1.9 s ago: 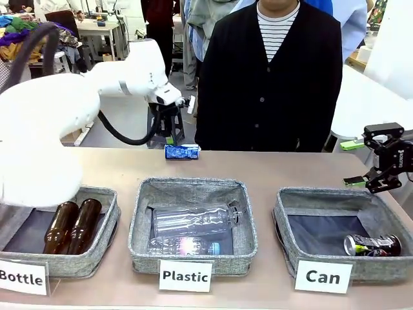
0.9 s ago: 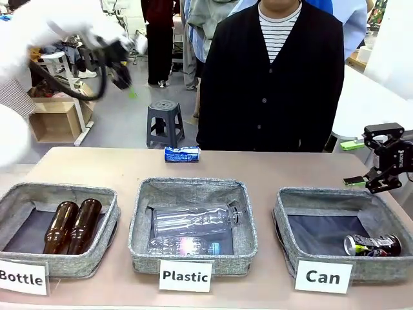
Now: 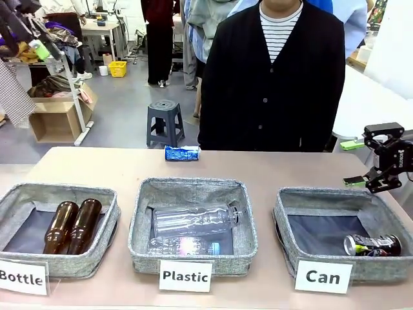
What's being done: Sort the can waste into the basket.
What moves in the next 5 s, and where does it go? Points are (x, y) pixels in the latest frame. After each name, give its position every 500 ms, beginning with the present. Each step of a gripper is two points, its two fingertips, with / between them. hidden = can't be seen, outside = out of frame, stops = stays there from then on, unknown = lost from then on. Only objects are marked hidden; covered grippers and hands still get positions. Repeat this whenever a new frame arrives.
blue drink can: (182, 154) (182, 154) (182, 154) (182, 154) (182, 154) (182, 154) (182, 154) (182, 154) (182, 154) (182, 145) (162, 118)
robot's left gripper: (47, 60)/(60, 60) (15, 117)/(27, 123) (34, 170)/(45, 162) (70, 149)/(77, 137) (173, 119)/(173, 100) (180, 137)/(180, 120) (182, 154)/(182, 139) (182, 166)/(182, 151) (180, 164)/(180, 160) (181, 159)/(181, 153) (163, 126)/(164, 121)

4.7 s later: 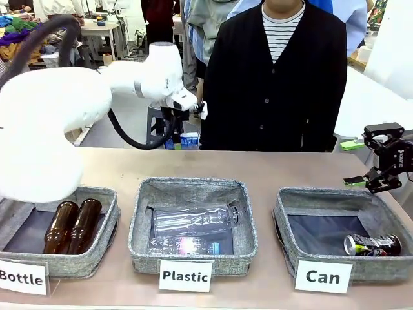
blue drink can: (181, 141) (148, 103) (100, 123) (98, 143) (192, 166) (307, 177) (354, 183) (346, 176) (322, 226) stops
robot's left gripper: (179, 150)/(179, 144) (145, 114)/(148, 109) (94, 135)/(102, 127) (83, 169)/(91, 158) (166, 170)/(171, 157) (310, 197)/(310, 185) (352, 199)/(347, 187) (344, 193)/(336, 175) (342, 199)/(333, 177) (314, 191)/(303, 169) (224, 120)/(214, 123)
robot's right gripper: (344, 182)/(341, 148) (344, 182)/(341, 148) (344, 182)/(341, 148) (344, 182)/(341, 148) (393, 191)/(383, 160) outside outside outside outside outside (346, 181)/(341, 151)

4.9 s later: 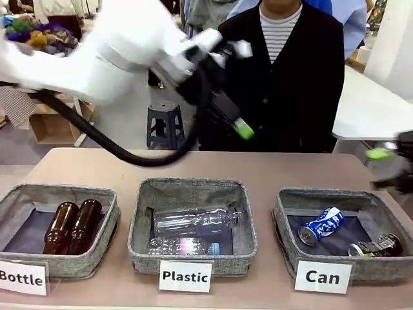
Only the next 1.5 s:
robot's left gripper: (248, 136)/(236, 132) (129, 123)/(129, 137) (95, 136)/(99, 153) (104, 131)/(106, 147)
robot's right gripper: (372, 186)/(368, 156) (287, 164)/(287, 132) stops

